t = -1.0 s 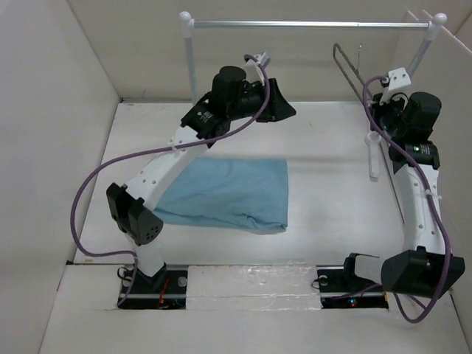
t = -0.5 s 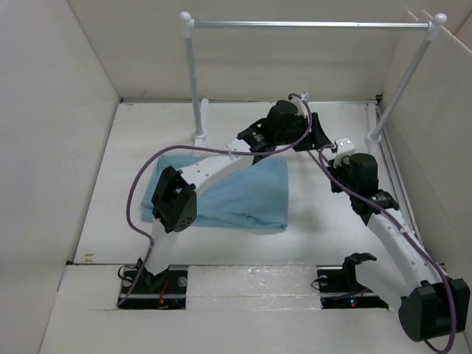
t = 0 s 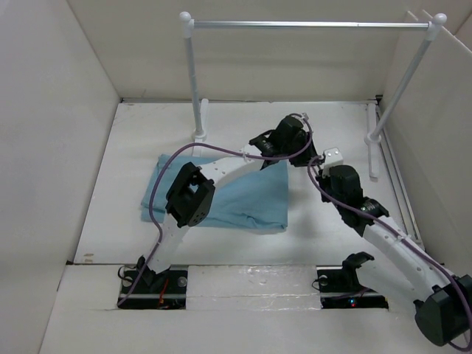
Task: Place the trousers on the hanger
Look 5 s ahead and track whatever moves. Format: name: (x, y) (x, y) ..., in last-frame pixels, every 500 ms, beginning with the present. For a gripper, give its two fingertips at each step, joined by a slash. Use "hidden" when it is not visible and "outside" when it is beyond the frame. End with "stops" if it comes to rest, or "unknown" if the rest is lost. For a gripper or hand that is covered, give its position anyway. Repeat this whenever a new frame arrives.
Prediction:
light blue trousers: (218, 192) (218, 192) (218, 192) (218, 192) (218, 192) (218, 192) (218, 192) (218, 192) (218, 192) (229, 191) (262, 193)
grey metal hanger: hidden (308, 176) (303, 187) (302, 190) (303, 190) (303, 191) (292, 199) (284, 201) (283, 200) (279, 192) (264, 192)
robot's left gripper: (317, 164)/(321, 163) (297, 191)/(298, 190) (289, 201)/(290, 201) (300, 196)/(309, 193) (297, 205)/(305, 203) (302, 195)/(304, 194) (289, 203)/(291, 203) (281, 205)/(284, 205) (280, 204)/(282, 204) (275, 195)/(277, 195) (259, 195)/(261, 195)
robot's right gripper: (323, 184)/(323, 184) (307, 202)/(326, 194) (300, 194)/(308, 190) (310, 199)/(318, 196) (312, 191)/(321, 187) (311, 193)/(320, 190) (301, 199)/(301, 199) (283, 199)/(287, 198) (280, 198)/(280, 198) (299, 190)/(299, 190) (332, 186)/(332, 186)

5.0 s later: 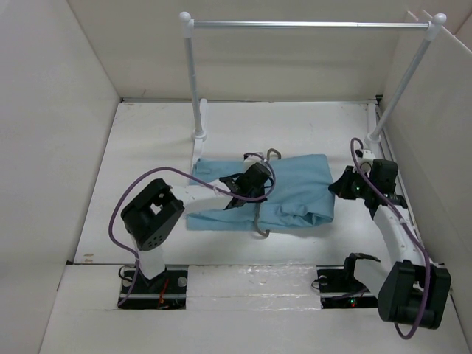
light blue trousers: (262, 193) (271, 195) (270, 197) (274, 198) (283, 187) (285, 171) (280, 141) (291, 135) (320, 140) (342, 98) (358, 89)
grey metal hanger: (264, 192) (252, 191) (262, 192) (265, 191) (278, 166) (284, 147) (280, 122) (300, 112) (326, 118) (358, 75) (375, 65)
robot's left gripper: (260, 195)/(262, 195) (248, 193)/(250, 193) (262, 195)/(264, 195) (266, 191)/(268, 190) (283, 154)/(285, 154) (284, 152)/(286, 152) (280, 138)/(282, 137) (291, 117)/(299, 117) (281, 110)/(289, 111) (256, 138)/(266, 138) (251, 152)/(261, 153)
robot's right gripper: (331, 186)/(331, 186) (341, 184)/(341, 184) (338, 194)/(338, 194) (331, 195)/(341, 195) (279, 179)/(290, 169) (262, 180)/(271, 176) (263, 173)/(264, 173) (281, 145)/(283, 145) (312, 128)/(314, 129) (343, 87)/(344, 88) (362, 73)/(363, 74)

